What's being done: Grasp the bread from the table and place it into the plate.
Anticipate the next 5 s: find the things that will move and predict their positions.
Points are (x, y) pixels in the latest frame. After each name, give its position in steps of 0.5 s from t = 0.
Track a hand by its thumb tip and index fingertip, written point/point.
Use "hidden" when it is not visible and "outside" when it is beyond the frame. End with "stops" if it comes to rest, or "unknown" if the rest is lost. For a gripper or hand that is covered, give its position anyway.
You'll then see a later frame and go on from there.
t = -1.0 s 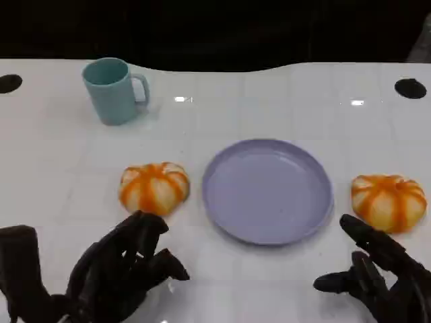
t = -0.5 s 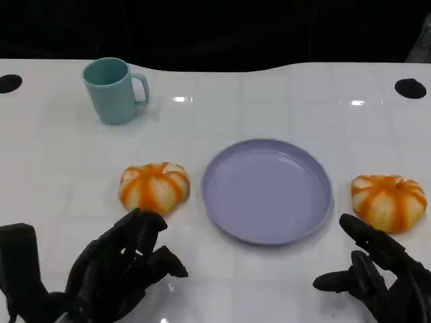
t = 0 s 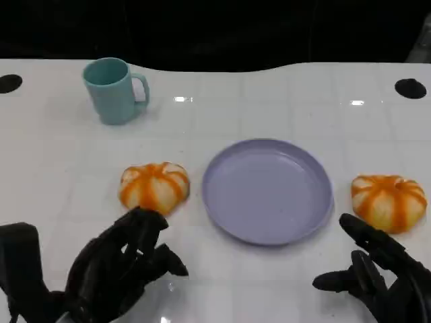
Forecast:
orange-striped bread bun: (154, 189) (154, 189) (154, 189) (154, 189) (154, 189) (154, 189) (154, 189) (156, 177) (180, 153) (232, 135) (265, 141)
left black robot hand: (187, 274)/(166, 225) (184, 230)/(189, 175) (168, 227)/(188, 154) (163, 223)/(184, 153) (162, 218)/(181, 155) (161, 213)/(179, 158) (160, 209)/(176, 164) (162, 193)/(173, 160) (183, 170)/(194, 142) (229, 159)/(245, 127) (259, 165)/(278, 131)

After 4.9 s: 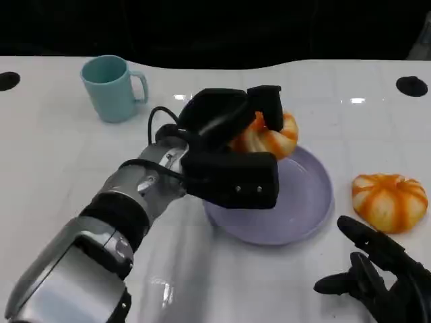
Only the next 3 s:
orange-striped bread bun: (263, 137) (270, 158) (275, 182) (277, 204) stops
left black robot hand: (258, 162)/(276, 129) (263, 175)/(286, 140) (262, 175)/(289, 141) (251, 165)/(276, 136) (233, 195)/(243, 158) (216, 224)/(210, 180) (201, 248)/(183, 197)

